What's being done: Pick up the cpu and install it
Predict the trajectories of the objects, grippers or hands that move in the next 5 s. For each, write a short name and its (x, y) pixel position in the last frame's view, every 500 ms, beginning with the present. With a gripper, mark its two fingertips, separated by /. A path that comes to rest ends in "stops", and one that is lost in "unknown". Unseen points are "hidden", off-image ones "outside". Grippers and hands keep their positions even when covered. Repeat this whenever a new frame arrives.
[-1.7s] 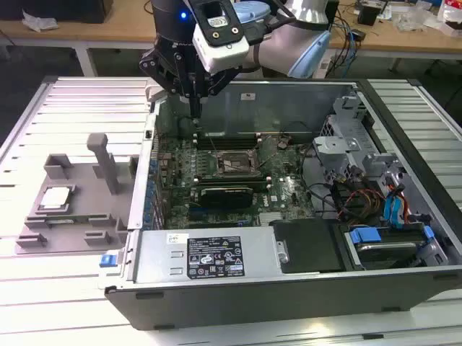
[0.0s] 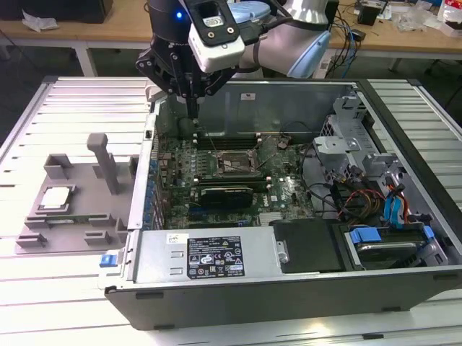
gripper: (195, 118)/(195, 118) (190, 118)/(190, 118) (179, 119)/(179, 119) (169, 119)/(169, 119) (160, 119)/(160, 119) (154, 119)/(153, 119) (144, 119)/(144, 119) (134, 119)/(134, 119) (126, 119)/(125, 119) (113, 120)/(113, 120) (104, 120)/(104, 120)

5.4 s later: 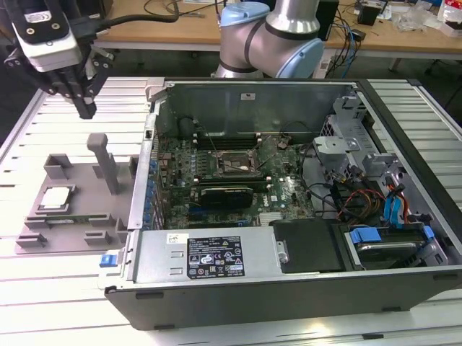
gripper: (94, 120)/(93, 120) (82, 120)/(81, 120) (67, 120)/(66, 120) (53, 121)/(53, 121) (38, 121)/(38, 121) (23, 121)/(22, 121) (6, 121)/(6, 121) outside outside (1, 134)/(1, 134) (12, 143)/(12, 143)

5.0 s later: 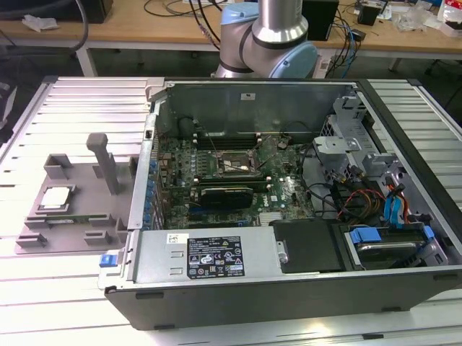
gripper: (12, 143)/(12, 143) (22, 150)/(21, 150) (31, 158)/(30, 158) (33, 161)/(33, 161) (33, 161)/(33, 161) (33, 161)/(33, 161) (35, 164)/(34, 164) (39, 170)/(39, 170) (41, 173)/(41, 173) (44, 177)/(44, 177) (46, 180)/(46, 180)

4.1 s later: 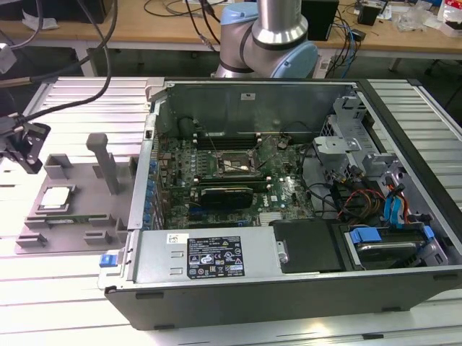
gripper: (42, 174)/(41, 174) (45, 178)/(44, 178) (47, 181)/(46, 181) (51, 186)/(50, 186) (54, 191)/(53, 191) (56, 195)/(56, 195) (58, 196)/(57, 196) (58, 197)/(57, 197) (67, 196)/(48, 197) (72, 195)/(42, 196) (74, 197)/(45, 198)

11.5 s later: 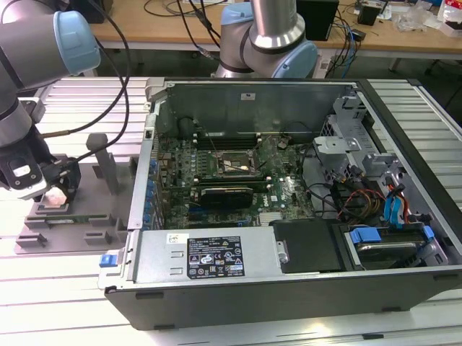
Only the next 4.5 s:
silver square CPU: (56, 197) (55, 196) (55, 196) (53, 194) (50, 190) (47, 185) (43, 180) (43, 180) (42, 178) (39, 175)
gripper: (75, 199)/(46, 200) (75, 199)/(47, 200) (73, 199)/(49, 200) (72, 198)/(48, 199) (70, 194)/(46, 195) (66, 188)/(41, 189) (64, 185)/(39, 186) (64, 185)/(39, 186) (63, 184)/(38, 184) (61, 180)/(35, 181)

